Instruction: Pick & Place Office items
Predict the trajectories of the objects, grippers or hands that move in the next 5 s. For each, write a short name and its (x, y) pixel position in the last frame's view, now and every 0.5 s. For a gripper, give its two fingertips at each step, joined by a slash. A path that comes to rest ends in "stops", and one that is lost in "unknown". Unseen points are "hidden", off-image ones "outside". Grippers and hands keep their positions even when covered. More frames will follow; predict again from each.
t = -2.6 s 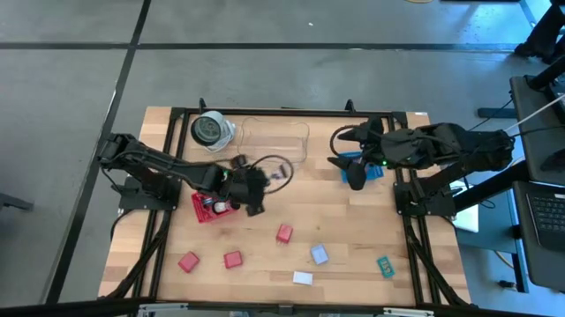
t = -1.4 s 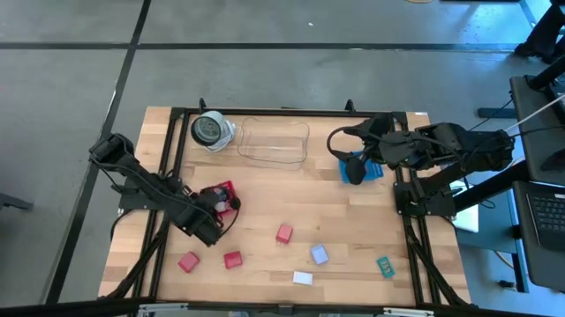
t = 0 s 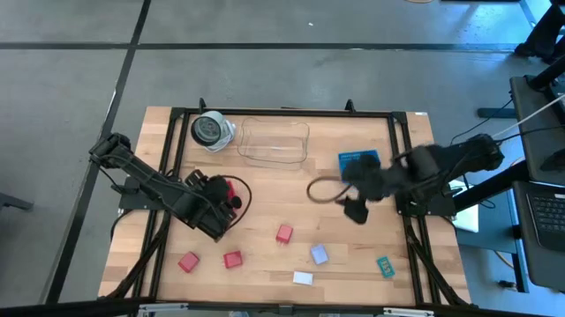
lavender charger plug: (319, 254) hidden hidden (319, 254) hidden hidden hidden (290, 137) (288, 138) (286, 142) (284, 144)
robot's left gripper: (218, 185)/(229, 198) (220, 184)/(231, 197) (220, 185)/(229, 199) (218, 189)/(227, 204) (219, 188)/(227, 203) (221, 184)/(229, 199) (223, 181)/(232, 196) (225, 175)/(233, 190) (226, 168)/(233, 183) (225, 160)/(232, 175) (216, 190)/(222, 206)
robot's right gripper: (336, 202)/(343, 182) (328, 220)/(343, 206) (313, 252)/(329, 238) (308, 255)/(326, 243) (310, 259)/(324, 246) (315, 256)/(322, 246) (309, 204)/(316, 191) (301, 145)/(310, 134) (285, 131)/(294, 122) (282, 139)/(285, 136) (283, 145)/(285, 141)

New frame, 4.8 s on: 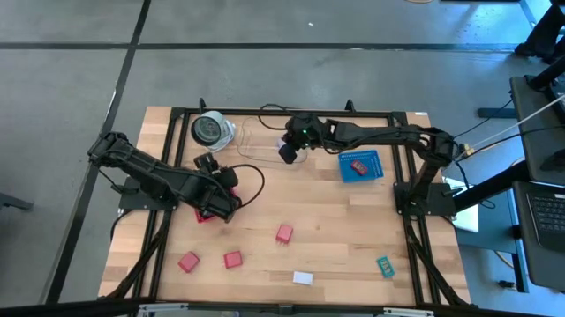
red charger plug: (188, 262) (188, 262) hidden hidden hidden hidden (230, 228) (248, 191) hidden hidden (274, 147)
robot's left gripper: (222, 170)/(229, 185) (206, 211)/(217, 224) (192, 239)/(204, 252) (184, 251)/(196, 264) (182, 254)/(195, 265) (185, 259)/(194, 266) (212, 240)/(219, 249) (249, 180)/(256, 191) (266, 138)/(273, 147) (270, 139)/(276, 148) (270, 142)/(276, 150)
robot's right gripper: (282, 139)/(284, 136) (285, 158)/(289, 148) (286, 172)/(292, 155) (286, 179)/(292, 162) (286, 179)/(292, 162) (286, 179)/(292, 162) (300, 176)/(304, 157) (312, 184)/(316, 166) stops

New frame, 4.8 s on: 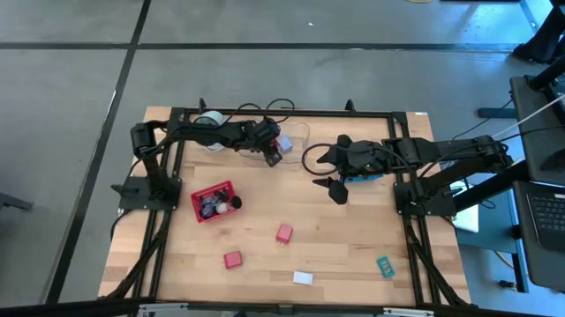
red charger plug: (232, 260) (232, 260) (232, 260) (232, 260) (232, 260) (232, 260) hidden hidden hidden (234, 257) (245, 243)
robot's left gripper: (270, 141)/(276, 149) (270, 142)/(276, 150) (269, 141)/(276, 151) (277, 138)/(283, 150) (267, 202)/(268, 217) (246, 246)/(246, 261) (239, 251)/(240, 268) (238, 252)/(239, 272) (233, 247)/(236, 266) (229, 247)/(232, 264) (244, 245)/(247, 257)

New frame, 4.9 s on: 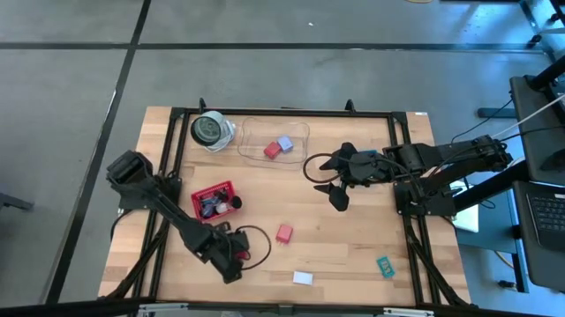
red charger plug: (240, 254) (264, 199) (267, 151) hidden hidden (255, 140) stops
robot's left gripper: (238, 249)/(241, 261) (264, 192)/(268, 205) (261, 139)/(267, 149) (262, 144)/(268, 152) (262, 141)/(269, 152) (267, 138)/(274, 149) (279, 200)/(282, 214) (280, 213)/(288, 228) (282, 217)/(293, 229) (283, 224)/(293, 237) (277, 224)/(288, 236)
robot's right gripper: (314, 187)/(320, 169) (317, 193)/(322, 174) (319, 198)/(323, 179) stops

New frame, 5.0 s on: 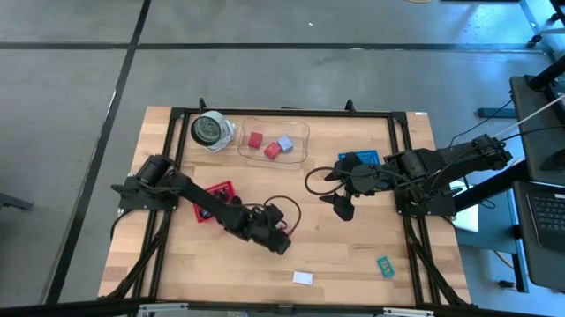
red charger plug: (284, 234) (286, 234) (287, 234) (287, 234) hidden hidden hidden hidden hidden (264, 137) (264, 137)
robot's left gripper: (277, 224)/(288, 236) (281, 225)/(295, 239) (278, 222)/(290, 234) (280, 222)/(288, 231) (284, 188)/(292, 199) (277, 140)/(284, 151) (273, 135)/(280, 143) (265, 138)/(271, 146) (264, 135)/(271, 143) (264, 128)/(272, 137) (269, 140)/(274, 152)
robot's right gripper: (320, 198)/(325, 180) (319, 198)/(325, 180) (319, 198)/(325, 180) (319, 198)/(325, 180) (319, 198)/(324, 180) (319, 198)/(324, 180) (318, 196)/(324, 177) (315, 196)/(321, 178) (315, 196)/(321, 178) (325, 207)/(330, 190) (358, 230)/(372, 218)

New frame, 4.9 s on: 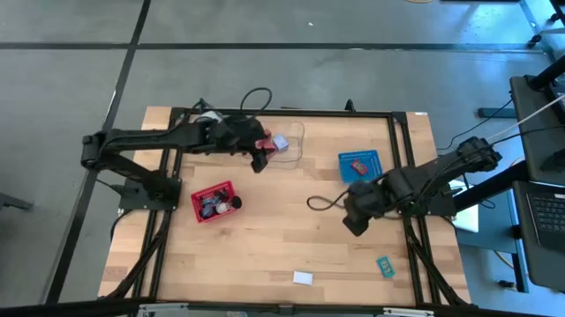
robot's left gripper: (269, 137)/(275, 149) (267, 152)/(270, 167) (267, 164)/(269, 179) stops
robot's right gripper: (356, 222)/(369, 210) (369, 255)/(387, 239) (372, 275)/(389, 261) (378, 280)/(394, 265) (379, 275)/(391, 264) (380, 276)/(386, 270) (355, 270)/(361, 263) (344, 219)/(349, 211) (354, 175)/(361, 169) (360, 166)/(368, 161) (352, 169)/(359, 164)

